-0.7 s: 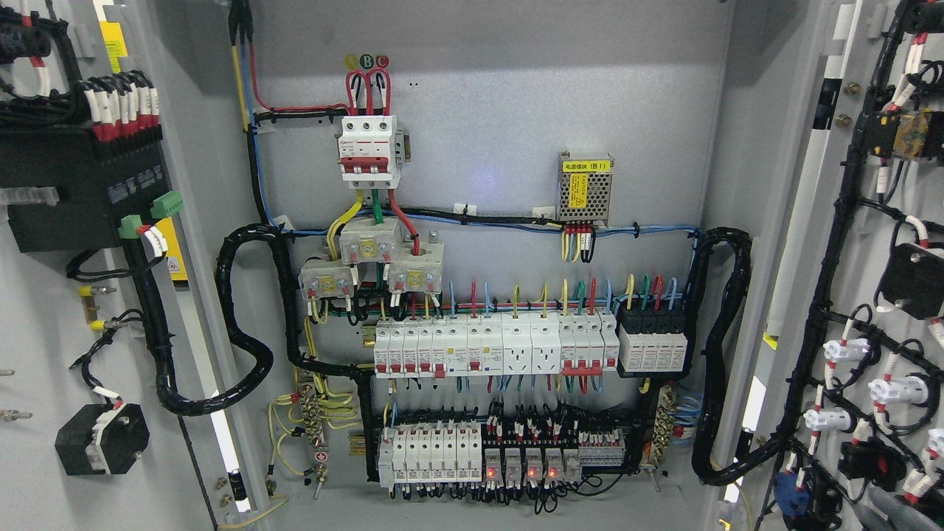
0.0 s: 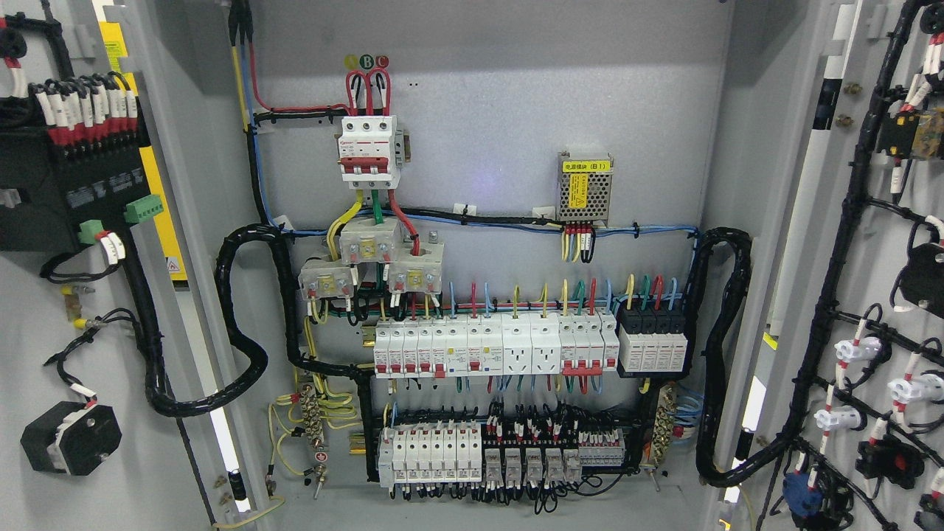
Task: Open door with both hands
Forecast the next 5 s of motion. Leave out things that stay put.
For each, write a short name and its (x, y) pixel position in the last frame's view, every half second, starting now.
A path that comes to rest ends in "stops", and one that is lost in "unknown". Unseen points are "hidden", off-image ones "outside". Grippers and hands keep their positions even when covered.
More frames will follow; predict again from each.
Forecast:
grey cabinet door with black meter: (72, 288) (67, 288) (62, 288) stops

